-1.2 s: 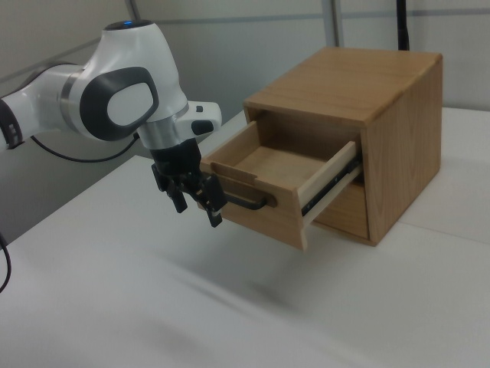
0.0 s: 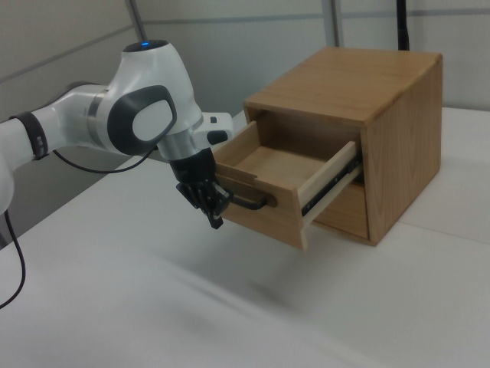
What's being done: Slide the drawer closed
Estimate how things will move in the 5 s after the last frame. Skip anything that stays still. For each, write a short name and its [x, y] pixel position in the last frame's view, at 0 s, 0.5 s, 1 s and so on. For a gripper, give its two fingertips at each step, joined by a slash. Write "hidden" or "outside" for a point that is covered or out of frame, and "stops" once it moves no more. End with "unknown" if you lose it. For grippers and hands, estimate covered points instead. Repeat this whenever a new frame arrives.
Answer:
wooden drawer with black handle: [282, 176] [290, 168] [298, 160] [311, 149] [320, 141] stops
black robot gripper: [214, 225]/[219, 225] [241, 214]/[246, 214] [268, 202]/[272, 202] [292, 179]/[296, 180] [304, 167]/[307, 168] [297, 179]/[300, 181] [289, 191]/[293, 193] [252, 207]/[255, 207] [213, 219]/[222, 220] [201, 218]/[233, 224] [196, 219]/[235, 227]

